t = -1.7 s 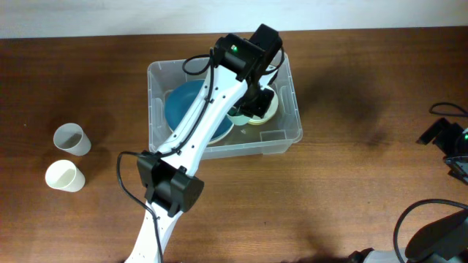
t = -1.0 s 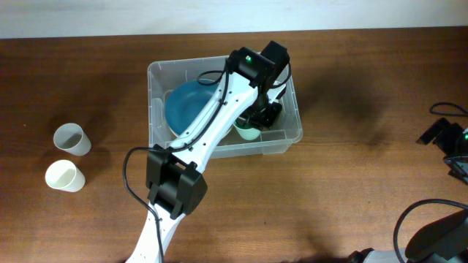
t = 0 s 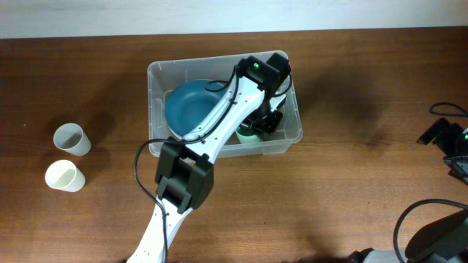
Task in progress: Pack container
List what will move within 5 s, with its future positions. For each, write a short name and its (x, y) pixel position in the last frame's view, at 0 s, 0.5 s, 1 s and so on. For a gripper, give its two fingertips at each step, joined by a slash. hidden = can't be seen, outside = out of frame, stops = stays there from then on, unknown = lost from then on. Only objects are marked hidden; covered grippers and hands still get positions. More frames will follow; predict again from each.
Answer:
grey cup: (72, 139) (72, 139) (72, 139) (72, 139) (72, 139) (72, 139) (73, 140) (76, 142) (83, 149) (67, 89) hidden
robot's left gripper: (263, 136)/(263, 136) (261, 135)/(266, 137) (240, 96)/(272, 107) (173, 55)/(213, 56) (80, 102)/(117, 84) (72, 132)/(104, 112) (79, 145)/(109, 125) (83, 148)/(105, 133) (96, 144)/(96, 144) (82, 81)/(83, 81) (231, 81)/(232, 81)

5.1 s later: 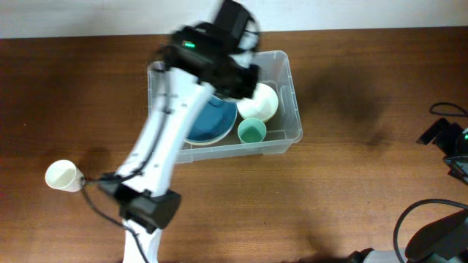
robot's left gripper: (249, 91)/(250, 91) (270, 116)/(271, 117) (269, 122)/(270, 122) (265, 125)/(266, 126) (248, 123)/(282, 133) (197, 69)/(237, 74) (70, 124)/(115, 104) (55, 172)/(89, 141) (51, 178)/(76, 144) (66, 180)/(89, 150) (74, 172)/(85, 158)

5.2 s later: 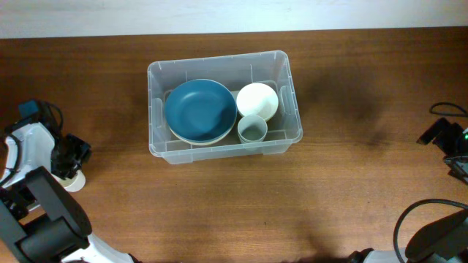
cream cup: (65, 176) (72, 179) (97, 83) (207, 115) (252, 128) stops
robot's left gripper: (78, 174)/(86, 163) (84, 172)/(85, 171) (105, 76)/(106, 76) (257, 112)/(257, 112) (263, 124)/(265, 125) (249, 119)/(279, 135) (222, 105)/(258, 122) (138, 129)/(190, 134) (127, 155)/(179, 157) (149, 135)/(195, 146) (129, 152)/(172, 160)

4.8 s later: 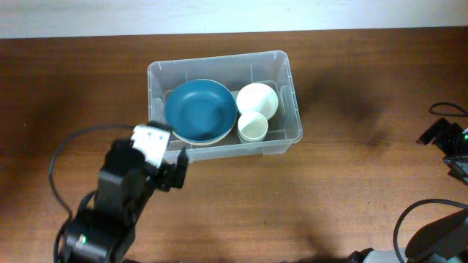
robot's left gripper: (141, 136)/(184, 148) (119, 157)/(163, 162) (111, 164)/(154, 163) (118, 166)/(159, 168) stops
robot's right gripper: (419, 141)/(448, 170) (419, 141)/(448, 170) (419, 141)/(448, 170) (419, 141)/(448, 170) (419, 141)/(448, 170) (419, 141)/(448, 170) (419, 141)/(448, 170) (420, 139)/(450, 168) (397, 122)/(440, 141) (394, 131)/(448, 140) (345, 154)/(389, 145)

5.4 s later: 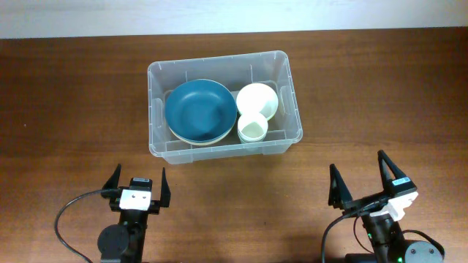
robot's right gripper: (333, 164)/(375, 152) (327, 160)/(371, 147) (319, 161)/(359, 149) (313, 168)/(349, 156) stops

